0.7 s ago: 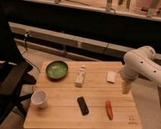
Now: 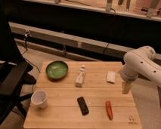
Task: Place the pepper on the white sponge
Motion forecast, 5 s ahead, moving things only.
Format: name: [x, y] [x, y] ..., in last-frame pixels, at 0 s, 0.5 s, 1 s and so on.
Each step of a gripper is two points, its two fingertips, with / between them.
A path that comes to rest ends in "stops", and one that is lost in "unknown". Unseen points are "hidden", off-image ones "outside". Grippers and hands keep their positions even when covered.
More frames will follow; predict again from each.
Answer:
robot's right gripper: [124, 93]/[120, 75] [124, 93]/[120, 75] [124, 93]/[120, 75] [123, 95]/[118, 77] [123, 96]/[116, 78] [121, 98]/[113, 81] [119, 100]/[110, 83] [118, 102]/[109, 84] [116, 103]/[108, 86] [115, 105]/[107, 87] [114, 106]/[107, 88]

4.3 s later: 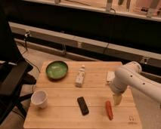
robot's right gripper: [115, 104]/[107, 87] [114, 105]/[107, 88] [113, 106]/[108, 89] [113, 107]/[108, 90] [112, 108]/[108, 91] [111, 109]/[109, 92] [111, 110]/[109, 93] [111, 111]/[109, 94] stops

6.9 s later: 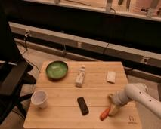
red pepper: [106, 113] [105, 110] [105, 107] [105, 104] [105, 101] [105, 98] [105, 95] [105, 93] [106, 91] [107, 89] [108, 88]
robot's right gripper: [110, 113]/[109, 96] [113, 116]/[105, 99] [111, 114]/[106, 104] [109, 109]/[108, 108] [109, 102]/[108, 101] [109, 97]/[109, 96] [109, 93]/[109, 92] [109, 91]/[108, 90] [108, 89]/[108, 88] [108, 89]/[108, 88] [108, 88]/[107, 87]

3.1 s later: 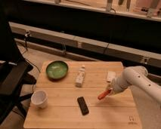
red pepper: [105, 94] [105, 93] [106, 91] [107, 89] [108, 87] [108, 86] [109, 84] [110, 82] [111, 80] [111, 79] [112, 78]
robot's right gripper: [109, 92]/[108, 91] [109, 91]/[108, 90] [108, 89]/[108, 88] [108, 89]/[108, 88] [108, 88]/[107, 87] [108, 88]/[107, 87] [107, 87]/[107, 86] [107, 87]/[107, 86] [107, 87]/[107, 85] [112, 82]/[111, 81] [119, 75]/[119, 74]

